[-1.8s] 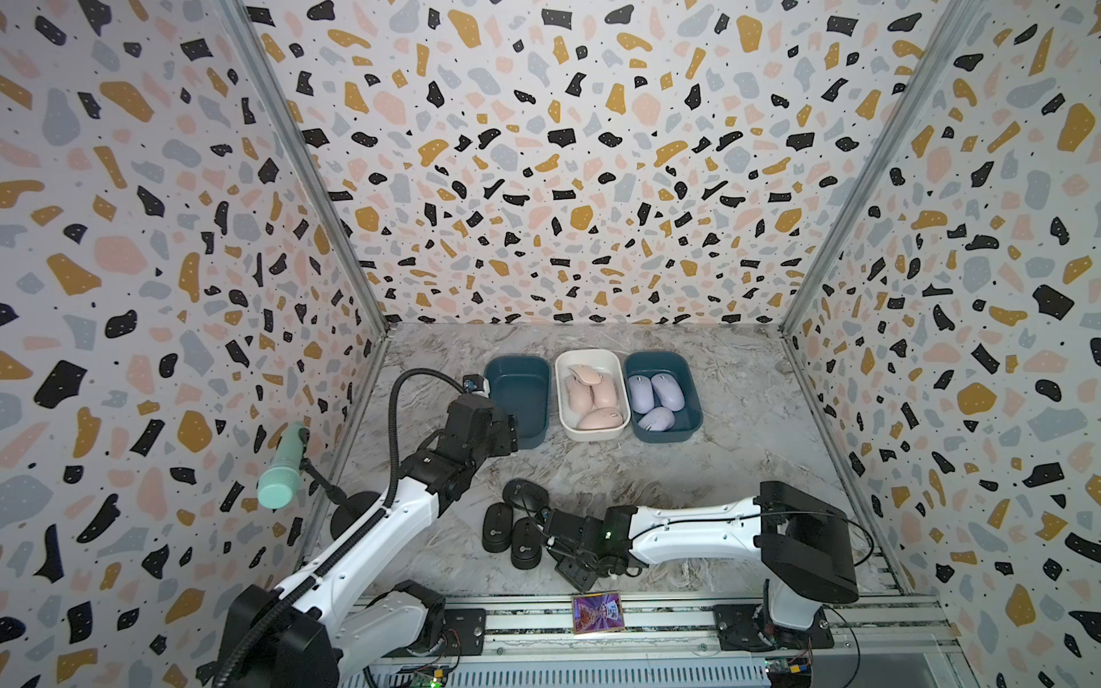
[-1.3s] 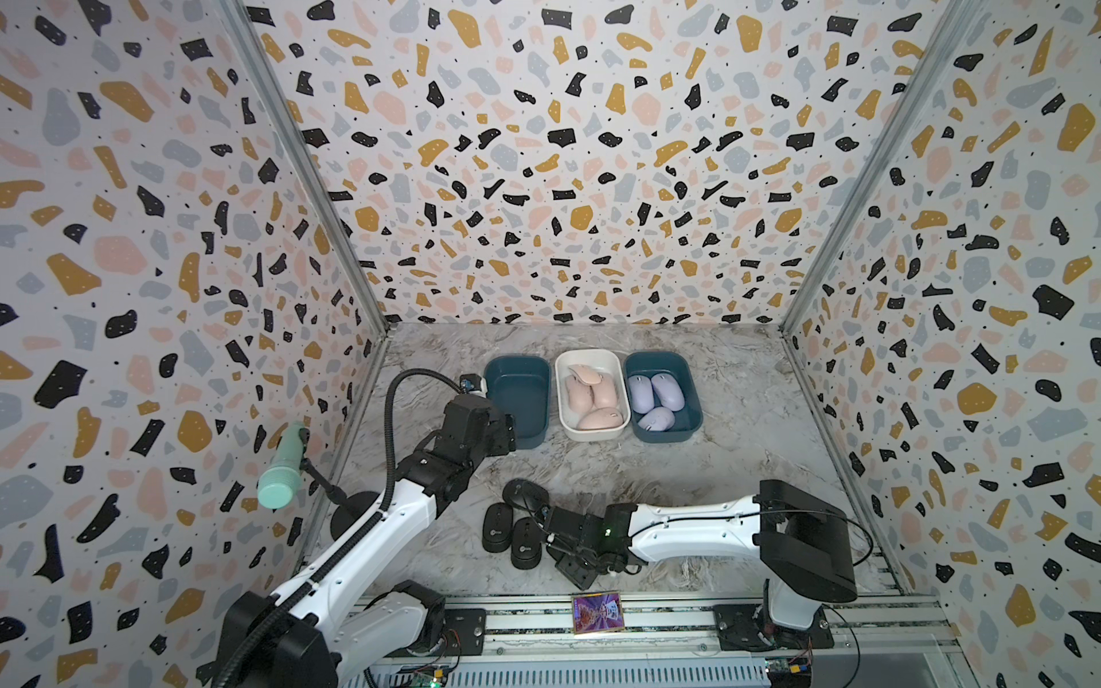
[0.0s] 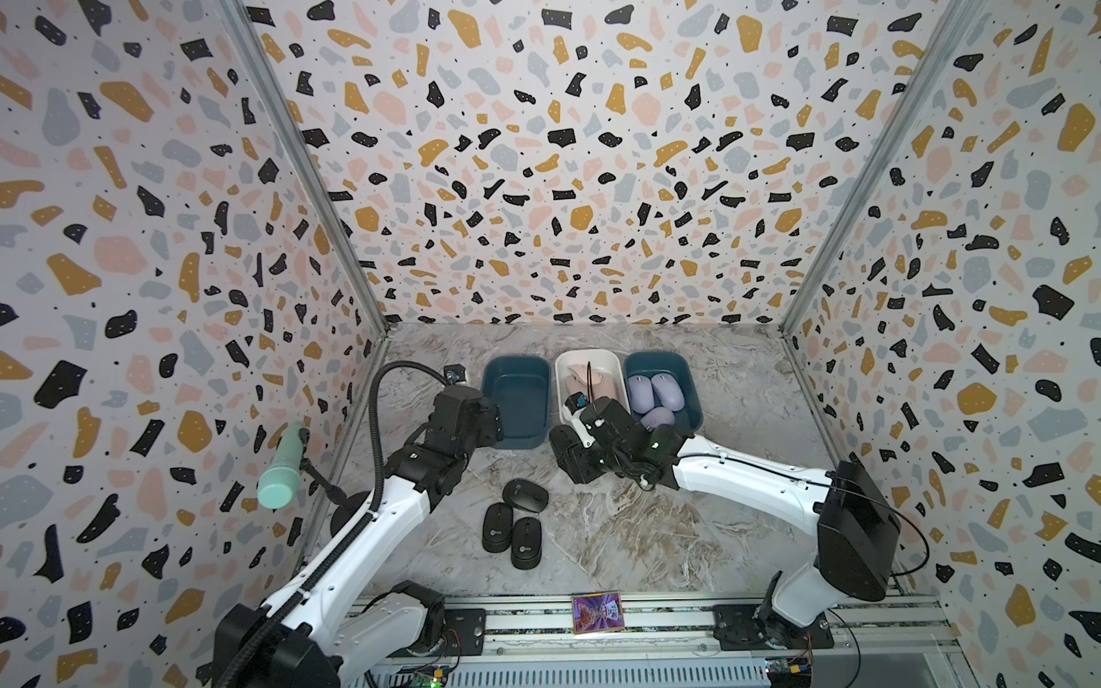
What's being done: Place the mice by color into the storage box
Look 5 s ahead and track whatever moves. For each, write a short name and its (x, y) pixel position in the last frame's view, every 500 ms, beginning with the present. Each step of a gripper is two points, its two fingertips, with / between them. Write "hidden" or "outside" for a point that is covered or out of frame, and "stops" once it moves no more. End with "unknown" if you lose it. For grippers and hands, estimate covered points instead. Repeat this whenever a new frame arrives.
black computer mouse: (569, 452) (555, 425) (540, 397) (521, 406) (518, 411) (514, 415) (512, 422) stops
robot's left gripper: (457, 415)/(494, 409) (440, 414)/(477, 406) stops
robot's right gripper: (559, 463)/(581, 451) (545, 433)/(567, 422) (529, 405)/(550, 396) (514, 416)/(533, 408) (511, 423)/(530, 415) (507, 420)/(527, 411) (505, 419)/(525, 410) (512, 425)/(534, 412) (520, 502)/(541, 473) (519, 517)/(539, 488) (515, 509)/(534, 483)

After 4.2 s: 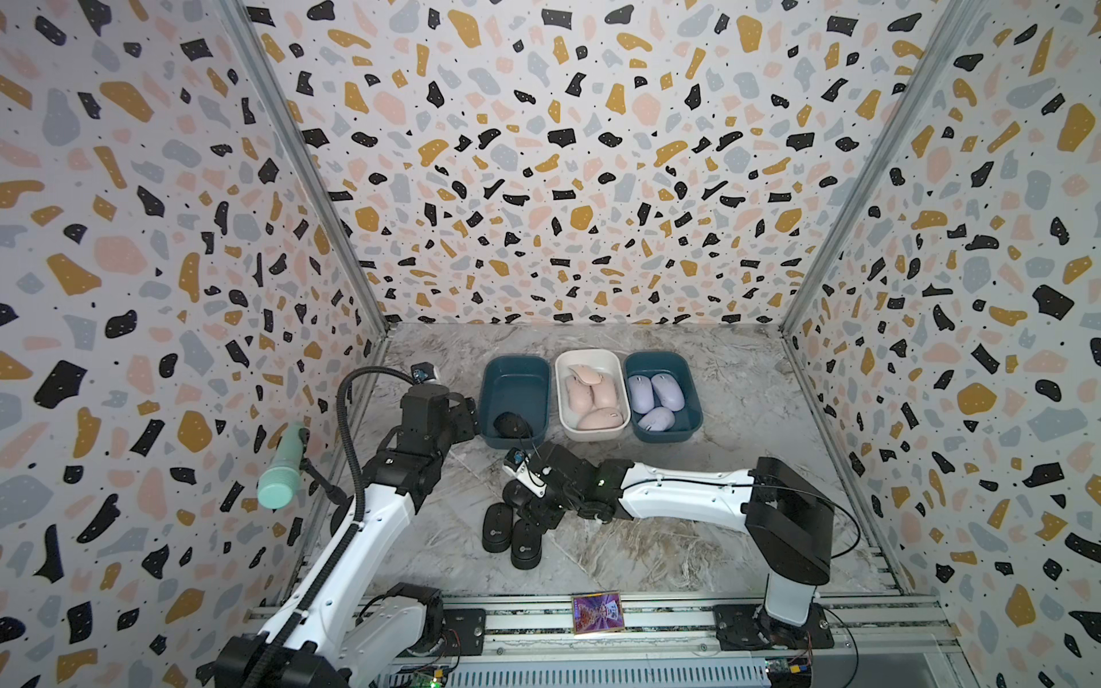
black computer mouse: (526, 495) (526, 495) (526, 495) (526, 495) (526, 495) (524, 474) (522, 429) (521, 394) stops
robot's left gripper: (434, 413)/(471, 403) (434, 416)/(471, 406) (434, 416)/(470, 406) (433, 416)/(470, 406) (431, 415)/(468, 405) (429, 416)/(466, 405) (421, 414)/(457, 402) (411, 410)/(445, 396) stops
robot's right gripper: (519, 513)/(540, 482) (515, 512)/(536, 483) (516, 508)/(534, 484) (518, 506)/(536, 483) (517, 503)/(533, 482) (518, 487)/(536, 467) (505, 421)/(527, 404) (503, 394)/(524, 381) (504, 413)/(524, 402) stops

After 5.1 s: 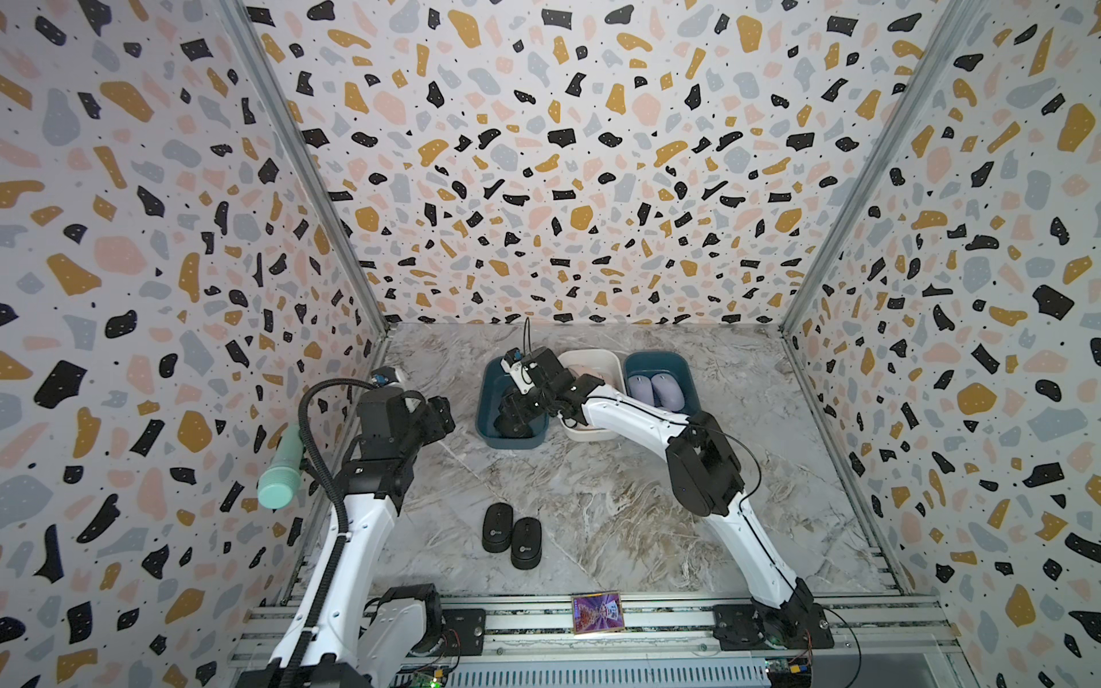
robot's left gripper: (410, 416)/(445, 402) (409, 416)/(444, 401) (408, 418)/(444, 405) (443, 477)/(480, 467) (471, 493)/(507, 486) (494, 509)/(532, 509) (504, 533)/(542, 535) (509, 543)/(547, 543) (512, 545)/(547, 545) (514, 543)/(544, 544) (522, 534)/(547, 538)
robot's right gripper: (497, 410)/(521, 397) (514, 388)/(541, 371) (561, 463)/(588, 443) (571, 472)/(600, 455) (569, 468)/(598, 451) (588, 448)/(617, 436) (609, 438)/(636, 430) (611, 436)/(638, 429) (615, 438)/(643, 432) (621, 435)/(648, 431) (626, 433)/(654, 429)

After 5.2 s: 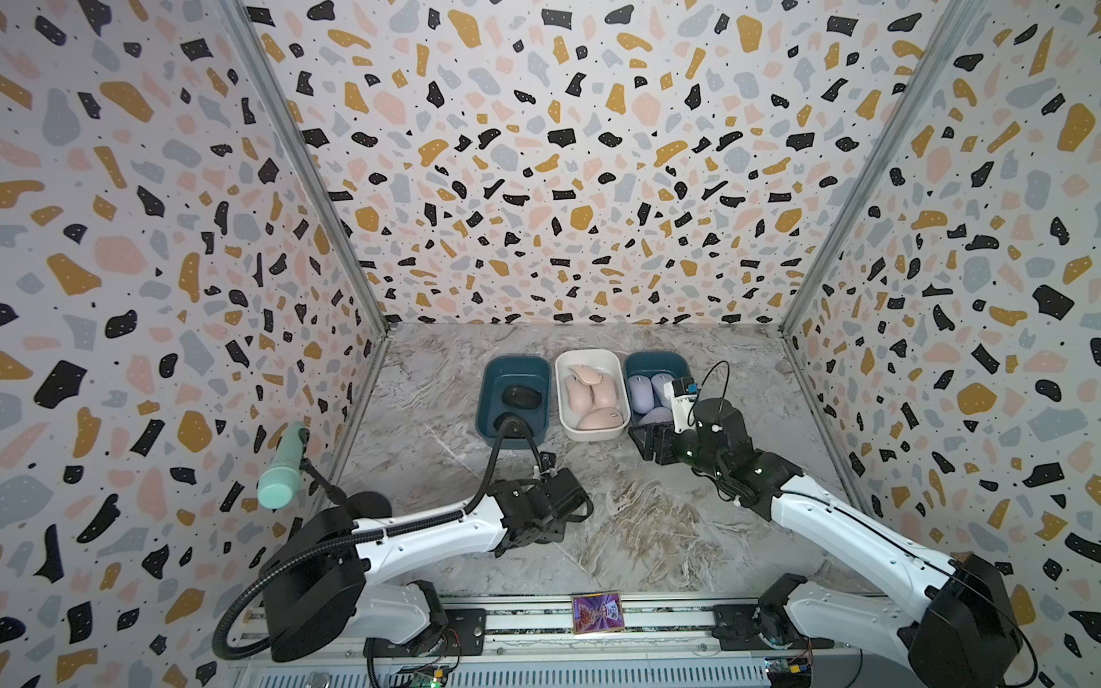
robot's left gripper: (532, 514)/(558, 518) (512, 425)/(538, 424) (505, 394)/(529, 394) (512, 396)/(538, 396) (496, 380)/(526, 377) (478, 460)/(514, 457) (466, 515)/(506, 510) (467, 527)/(507, 525) (480, 527)/(517, 526) (485, 532)/(518, 532) (497, 524)/(523, 524)

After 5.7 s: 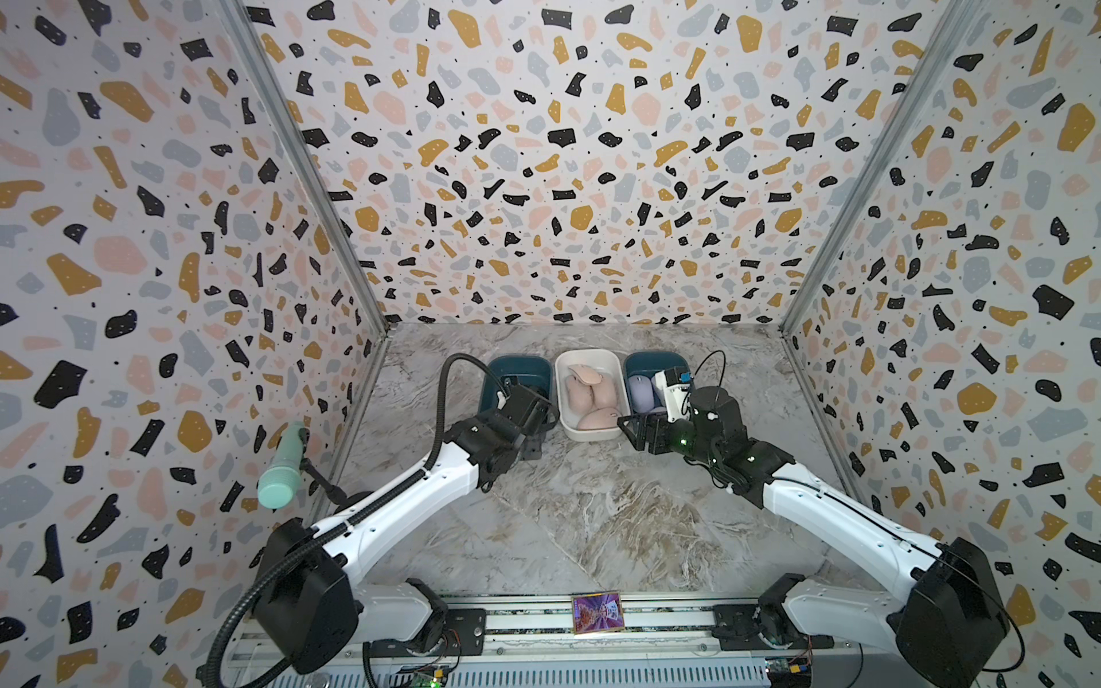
robot's left gripper: (506, 437)/(532, 435) (495, 401)/(519, 399) (500, 410)/(522, 409) (501, 419)/(528, 417) (501, 406)/(531, 404) (480, 359)/(515, 352) (454, 370)/(493, 361) (418, 412)/(463, 395) (396, 438)/(441, 418) (396, 433)/(443, 416) (402, 446)/(448, 433)
robot's right gripper: (619, 421)/(645, 418) (622, 419)/(648, 417) (622, 419)/(648, 417) (625, 416)/(651, 414) (628, 414)/(655, 413) (642, 406)/(671, 406) (677, 389)/(711, 391) (718, 406)/(761, 414) (732, 422)/(776, 431) (723, 417)/(766, 422) (714, 421)/(757, 421)

